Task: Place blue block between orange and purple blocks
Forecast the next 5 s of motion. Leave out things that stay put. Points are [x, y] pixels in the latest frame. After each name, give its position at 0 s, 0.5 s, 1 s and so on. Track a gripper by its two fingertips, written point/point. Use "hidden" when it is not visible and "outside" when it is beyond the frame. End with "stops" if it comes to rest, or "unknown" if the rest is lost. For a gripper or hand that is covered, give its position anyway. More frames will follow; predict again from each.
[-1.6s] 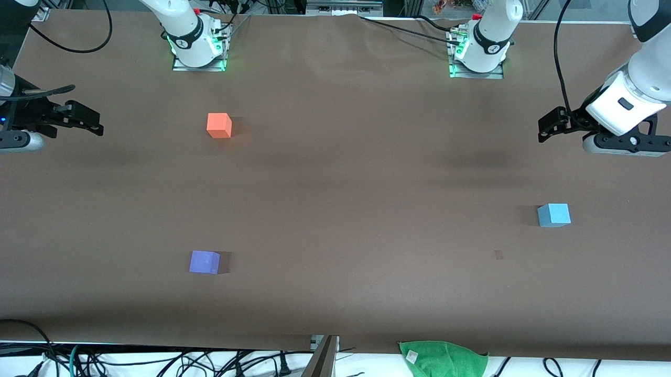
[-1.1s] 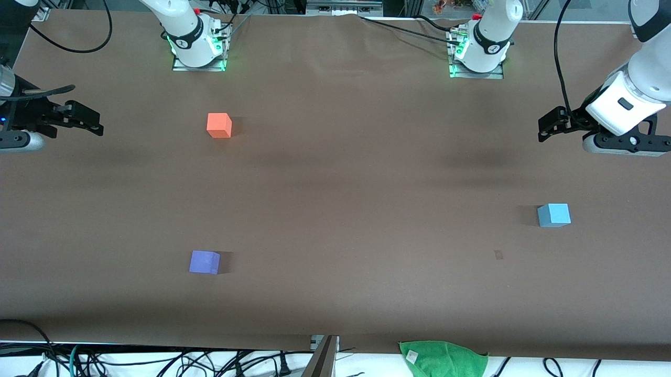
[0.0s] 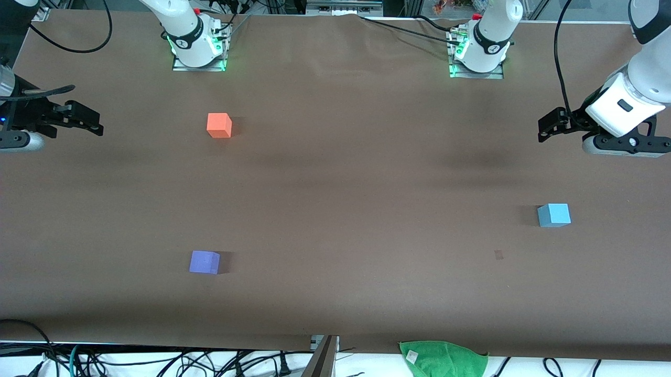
robot's left gripper: [541, 138]/[582, 141] [537, 142]/[577, 145] [551, 164]/[590, 166] [568, 204]/[607, 204] [557, 201]/[588, 200] [545, 208]/[573, 209] [541, 215]/[570, 216] [539, 217]/[568, 219] [541, 220]/[558, 221] [539, 203]/[559, 204] [467, 181]/[487, 181]

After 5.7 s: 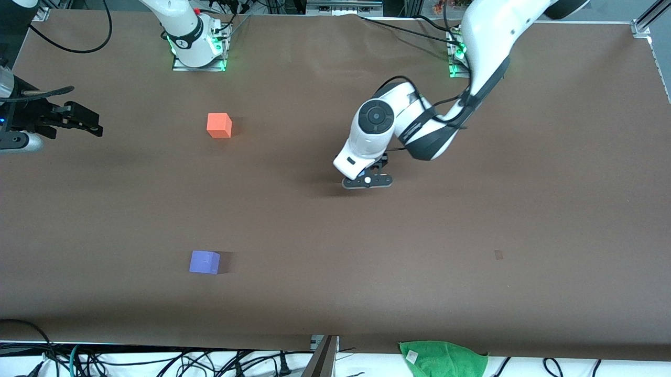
robot's left gripper: [350, 169]/[367, 168] [336, 175]/[352, 173] [333, 179]/[358, 176] [334, 162]/[364, 158] [405, 147]/[442, 141] [516, 147]/[560, 149] [573, 156]/[614, 157] [585, 139]/[626, 141] [567, 129]/[610, 134] stops
robot's right gripper: [57, 135]/[99, 133] [58, 136]/[100, 134] [61, 137]/[103, 135] [84, 155]/[123, 152] [131, 160]/[169, 156] [231, 163]/[266, 164] [295, 162]/[326, 166] [328, 169]/[357, 171] [331, 172]/[359, 172] stops

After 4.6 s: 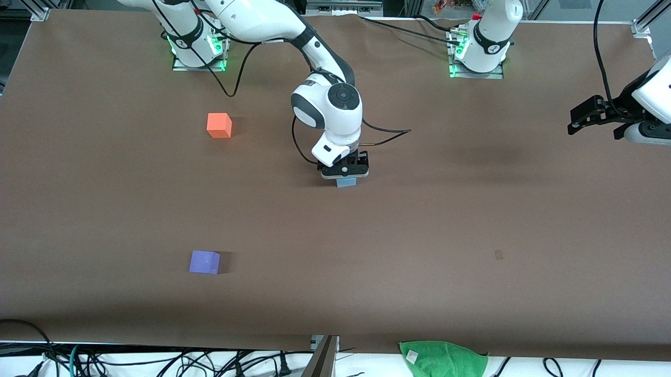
light blue block: [345, 174] [345, 174] [345, 175] hidden hidden [231, 193] [205, 183] [202, 183] [206, 185] [208, 187] [209, 190]
robot's right gripper: [328, 175]/[356, 174] [330, 177]/[357, 176] [335, 179]/[353, 178] [325, 192]/[342, 192] [265, 196]/[283, 199] [205, 195]/[223, 198] [186, 184]/[203, 186] [192, 185]/[208, 186] [195, 188]/[211, 190] [198, 192]/[214, 193] [192, 194]/[218, 195]

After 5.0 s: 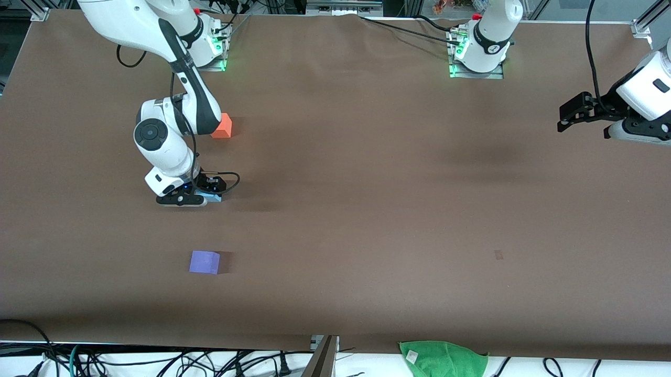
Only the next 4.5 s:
robot's right gripper: [192, 194]/[218, 195] [179, 197]/[210, 196] [141, 190]/[176, 187] [120, 171]/[159, 166] [94, 152]/[136, 149] [80, 129]/[123, 126] [55, 110]/[98, 108] [66, 105]/[108, 103] [63, 112]/[105, 109] [61, 113]/[104, 110]

